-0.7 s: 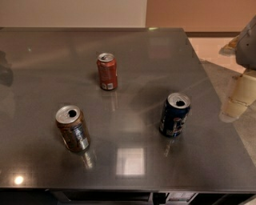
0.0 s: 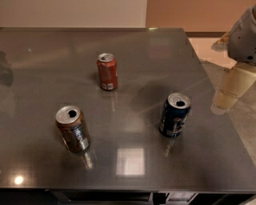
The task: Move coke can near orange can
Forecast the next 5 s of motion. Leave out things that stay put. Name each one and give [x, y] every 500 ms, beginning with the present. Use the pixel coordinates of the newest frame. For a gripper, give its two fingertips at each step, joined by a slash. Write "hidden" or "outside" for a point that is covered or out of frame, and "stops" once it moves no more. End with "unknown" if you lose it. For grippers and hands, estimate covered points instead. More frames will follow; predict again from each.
red coke can: [107, 72] [107, 72] [107, 72] [107, 72] [107, 72] [107, 72] [107, 72] [107, 72] [110, 73] [112, 76] [110, 87]
robot gripper: [217, 111]/[213, 48] [193, 99]/[192, 44] [168, 88]/[170, 41] [135, 85]/[145, 44] [119, 83]/[130, 46] [107, 80]/[120, 46] [100, 78]/[113, 45] [101, 74]/[109, 54] [105, 73]/[111, 57] [110, 77]/[113, 60] [111, 87]/[110, 69]

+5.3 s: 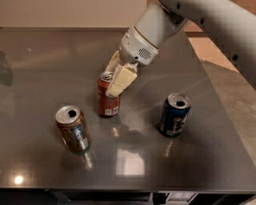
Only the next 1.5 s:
red coke can: [109, 94] [103, 104] [100, 110] [98, 112]
robot gripper: [111, 95]/[107, 75] [105, 106]/[100, 85] [102, 113]/[95, 90] [101, 115]/[93, 92]

